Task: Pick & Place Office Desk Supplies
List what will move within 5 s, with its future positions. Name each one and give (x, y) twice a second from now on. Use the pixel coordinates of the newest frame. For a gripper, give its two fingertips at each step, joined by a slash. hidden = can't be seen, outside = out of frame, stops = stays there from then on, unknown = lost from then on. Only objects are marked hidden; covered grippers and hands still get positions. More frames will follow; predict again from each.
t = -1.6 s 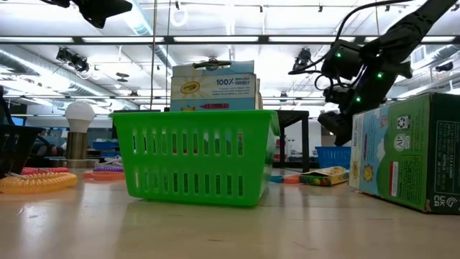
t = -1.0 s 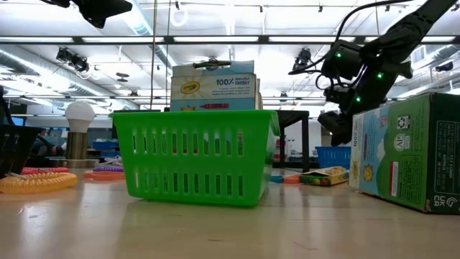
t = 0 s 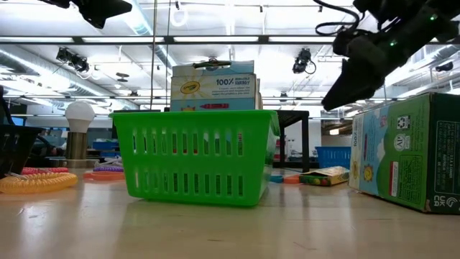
robot's left gripper: (131, 7)/outside (131, 7)/outside (126, 8)/outside (115, 3)/outside (113, 5)/outside outside (152, 49)/(143, 32) (163, 100)/(158, 86) (156, 148)/(153, 141) (162, 165)/(162, 168) (158, 166)/(158, 172)
robot's right gripper: (322, 104)/(324, 109) (351, 80)/(352, 93) (380, 66)/(390, 88) (401, 35)/(419, 68) (333, 14)/(330, 46) (313, 42)/(311, 58) (315, 78)/(313, 82) (330, 102)/(327, 97) (335, 101)/(332, 92) stops

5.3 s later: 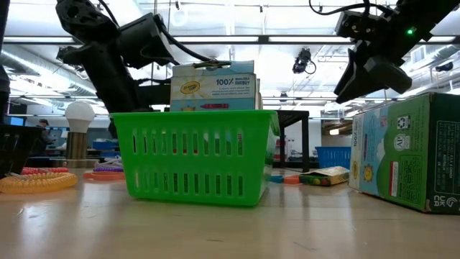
robot's left gripper: (159, 164)/(160, 170) (159, 164)/(159, 165) (160, 152)/(160, 152) (175, 138)/(172, 142) (184, 135)/(180, 142) (185, 159)/(180, 170) (191, 164)/(189, 175) (184, 172)/(183, 174) (175, 172)/(175, 173) (171, 167)/(170, 171) (170, 155)/(170, 156)

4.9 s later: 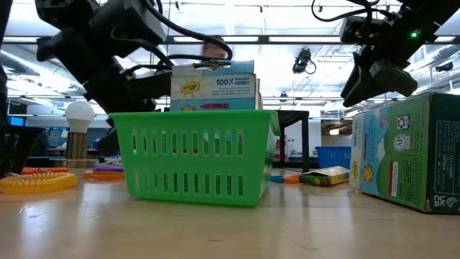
robot's left gripper: (170, 157)/(170, 158) (167, 100)/(167, 101) (134, 35)/(134, 35) outside outside outside outside outside (59, 72)/(12, 49) (75, 109)/(24, 90) (53, 156)/outside
robot's right gripper: (344, 105)/(342, 96) (340, 104)/(338, 96) (321, 44)/(316, 44) outside/(315, 10) (326, 4)/(316, 13) (327, 6)/(317, 15) (328, 10)/(318, 19) (329, 11)/(319, 19) (329, 11)/(319, 19) (333, 23)/(323, 29) (336, 30)/(326, 35)

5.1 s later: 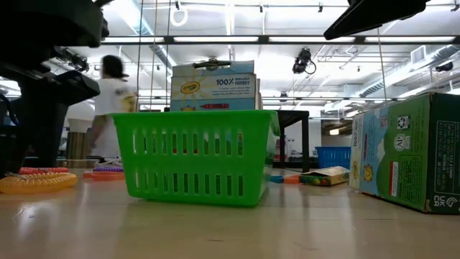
yellow-orange coil bracelet: (37, 183) (34, 183) (25, 183) (48, 147) (71, 111) (50, 62) (27, 81) hidden hidden hidden hidden
robot's left gripper: (47, 164)/outside (35, 195)/outside (15, 200)/outside (36, 184)/(34, 185) (67, 118)/(66, 118) (55, 15)/(53, 14) (11, 75)/(10, 75) outside outside (37, 93)/(10, 83) (117, 116)/(106, 118)
robot's right gripper: (336, 31)/(326, 36) (339, 36)/(328, 40) (339, 36)/(328, 40) (339, 36)/(328, 40) (339, 36)/(328, 40) (336, 30)/(325, 34) (336, 28)/(325, 32) (336, 28)/(325, 33) (337, 29)/(326, 34) (339, 33)/(327, 37) (343, 41)/(331, 44)

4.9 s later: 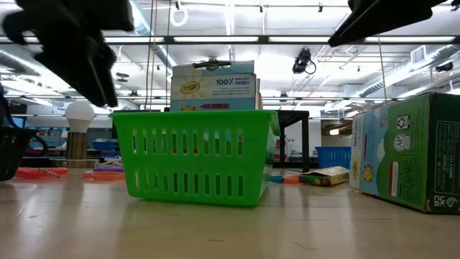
purple coil bracelet: (110, 170) (110, 170) (110, 170) (110, 170) (105, 167) (114, 152) (97, 103) hidden hidden hidden hidden
black plastic basket: (6, 153) (6, 153) (6, 153) (6, 153) (7, 153) (14, 154) stops
robot's left gripper: (115, 108)/(103, 107) (116, 145)/(103, 148) (109, 160)/(96, 164) (105, 176)/(91, 184) (102, 179)/(101, 180) (117, 150)/(116, 151) (103, 93)/(102, 92) (12, 76)/(11, 76) outside outside (72, 102)/(49, 92)
robot's right gripper: (342, 40)/(331, 43) (346, 46)/(333, 49) stops

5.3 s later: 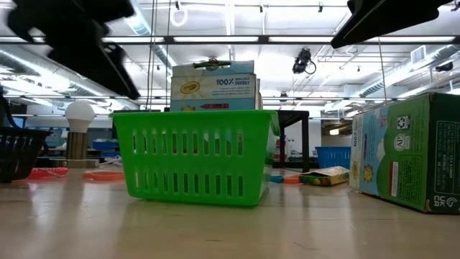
pink-red coil bracelet: hidden hidden hidden hidden hidden hidden hidden hidden hidden (69, 14) (25, 19)
robot's left gripper: (138, 99)/(127, 95) (177, 133)/(167, 135) (186, 156)/(171, 165) (190, 165)/(173, 174) (188, 172)/(175, 179) (179, 176)/(177, 177) (172, 165)/(171, 165) (163, 114)/(163, 114) (128, 34)/(128, 33) (52, 7)/(50, 6) outside

